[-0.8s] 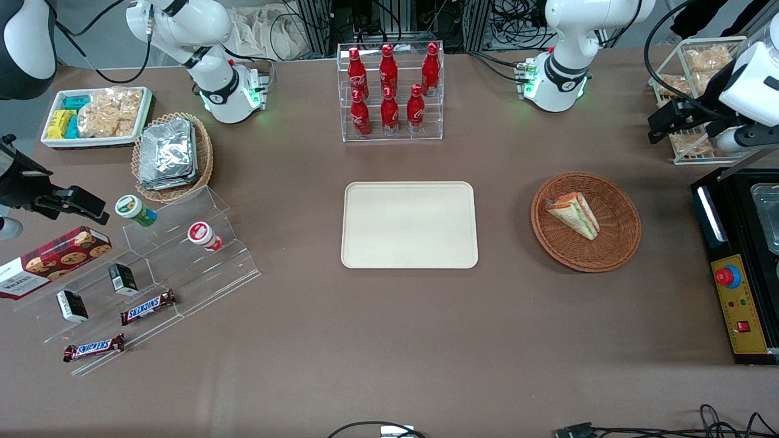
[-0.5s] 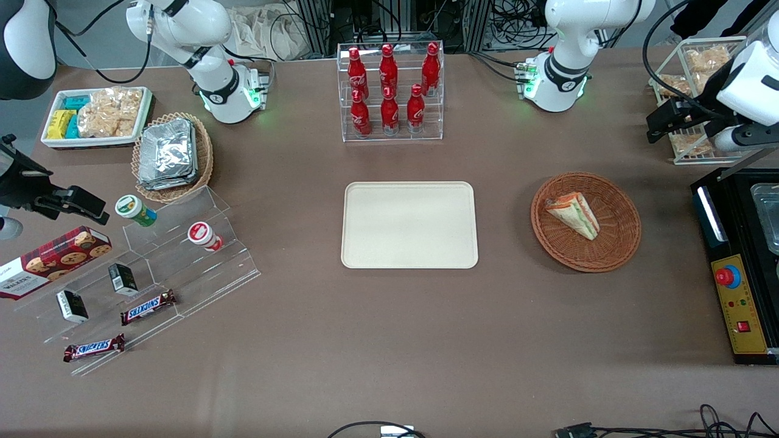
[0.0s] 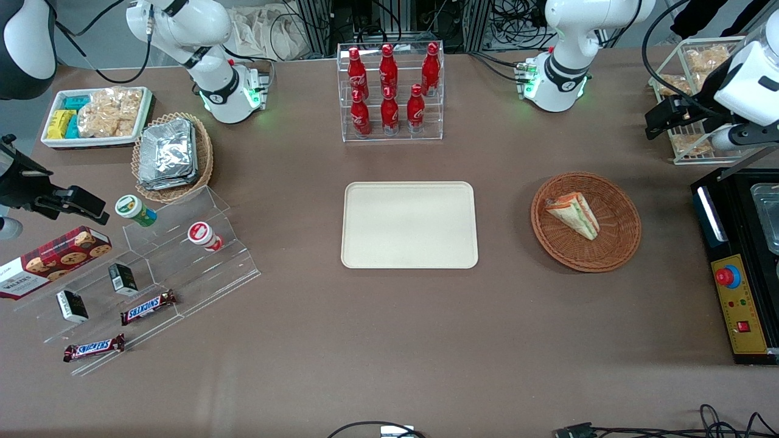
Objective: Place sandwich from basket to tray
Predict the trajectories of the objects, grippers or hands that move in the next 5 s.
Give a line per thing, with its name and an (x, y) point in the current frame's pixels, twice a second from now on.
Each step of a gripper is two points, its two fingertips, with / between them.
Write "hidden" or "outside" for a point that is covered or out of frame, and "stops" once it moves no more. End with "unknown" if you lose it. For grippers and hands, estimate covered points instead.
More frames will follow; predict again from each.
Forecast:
triangular sandwich: (576, 214) (576, 214) (576, 214) (576, 214) (576, 213) (576, 213) (584, 205) (590, 184) (544, 179) (484, 193) (455, 211)
gripper: (650, 134)/(703, 127) (637, 135)/(686, 126) (597, 186)/(636, 177) (580, 209)/(611, 199) (568, 218)/(597, 206) (572, 216)/(586, 211) (587, 212)/(592, 210) (605, 184)/(612, 183) (549, 176)/(557, 174) (478, 195)/(484, 193) (448, 201)/(454, 201)

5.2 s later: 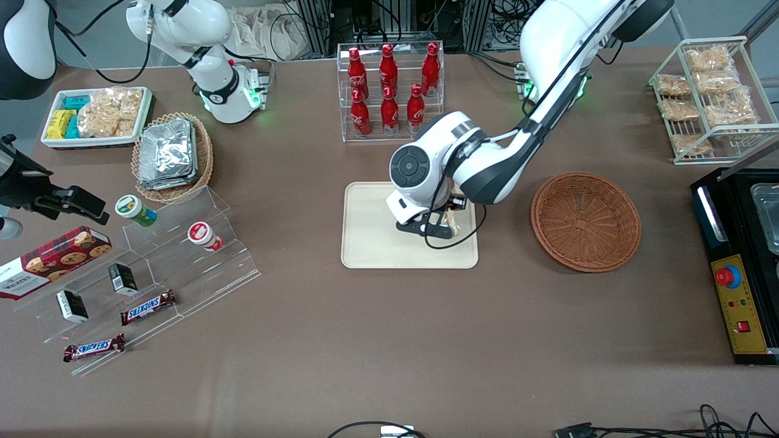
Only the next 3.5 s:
gripper: (442, 207)/(448, 208) (446, 213)/(451, 215) (450, 221)/(455, 223) (450, 224)/(478, 228) (480, 217)/(519, 217) (564, 195)/(612, 194) (641, 159)/(694, 158) (665, 146)/(721, 144)

